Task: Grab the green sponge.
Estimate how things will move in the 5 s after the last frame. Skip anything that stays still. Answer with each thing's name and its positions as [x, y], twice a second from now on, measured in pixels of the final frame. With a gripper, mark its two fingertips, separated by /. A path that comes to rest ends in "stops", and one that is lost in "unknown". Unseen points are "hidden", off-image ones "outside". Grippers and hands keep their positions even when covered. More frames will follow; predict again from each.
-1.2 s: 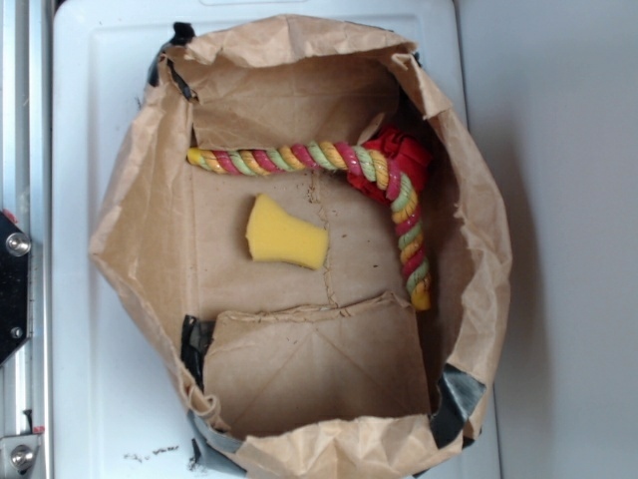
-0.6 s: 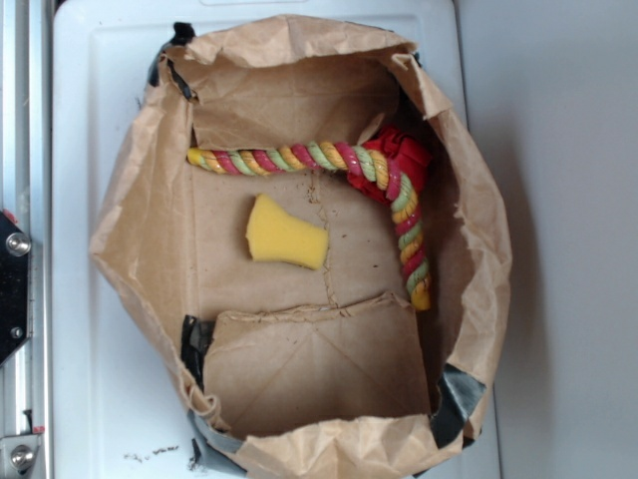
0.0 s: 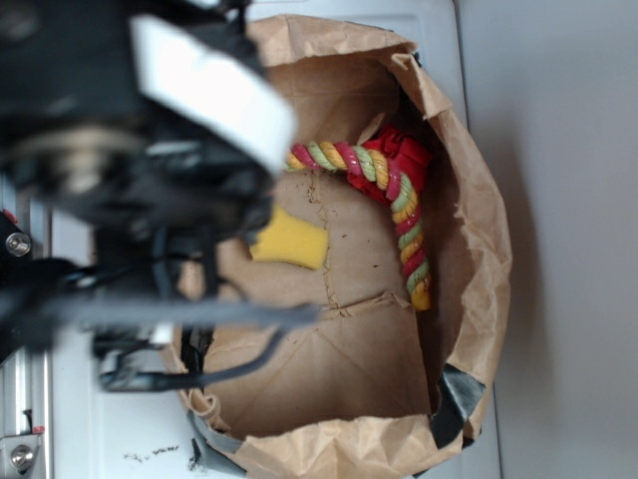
yellow sponge: [285, 235] [285, 235] [285, 235] [285, 235] [285, 235] hidden hidden hidden hidden hidden [276, 158]
multicolored twisted rope: [344, 197] [344, 197] [344, 197] [344, 198] [346, 205] [338, 211] stops
red crumpled cloth: [393, 166] [393, 166] [393, 166] [393, 166] hidden [413, 176] stops
black robot gripper: [164, 294]/[174, 150] [259, 273]/[276, 152] [269, 278]/[296, 167] [273, 284]/[310, 180] [285, 281]/[323, 183] [226, 321]/[258, 237] [221, 331]/[239, 271] [237, 328]/[247, 281] [251, 287]/[261, 238] [266, 236]/[275, 184] [281, 186]/[290, 130]

